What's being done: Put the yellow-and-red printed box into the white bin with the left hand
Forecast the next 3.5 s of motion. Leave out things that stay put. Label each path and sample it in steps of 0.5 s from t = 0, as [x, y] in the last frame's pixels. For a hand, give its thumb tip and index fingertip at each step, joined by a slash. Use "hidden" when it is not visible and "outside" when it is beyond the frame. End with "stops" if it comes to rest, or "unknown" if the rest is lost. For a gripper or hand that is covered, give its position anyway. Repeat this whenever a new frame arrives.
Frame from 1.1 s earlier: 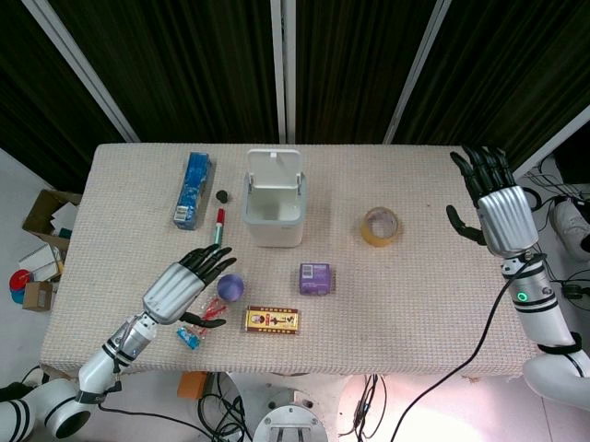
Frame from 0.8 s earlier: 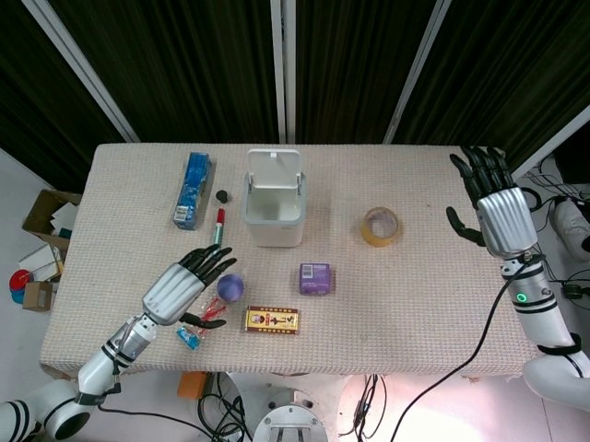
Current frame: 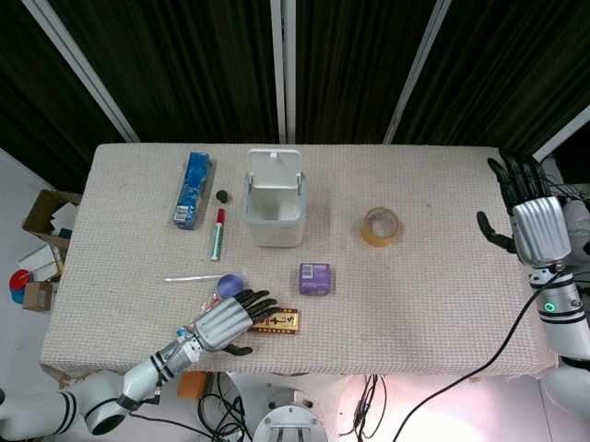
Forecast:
yellow-and-red printed box: [272, 320] [272, 320] [272, 323] [261, 301] [242, 221] [250, 192] [266, 207] [275, 218]
left robot hand: [253, 351]/[281, 309] [264, 339]/[295, 306] [263, 338]/[289, 312] [251, 316]/[273, 289] [234, 239]/[248, 205] [244, 210]/[261, 171] [246, 215]/[272, 166] [199, 255]/[204, 197]
right robot hand: [479, 213]/[489, 158] [498, 214]/[513, 162] [507, 214]/[525, 162] [516, 232]/[535, 181] [523, 258]/[540, 211] [533, 266]/[552, 219] [538, 265]/[561, 219] [543, 282]/[564, 235]

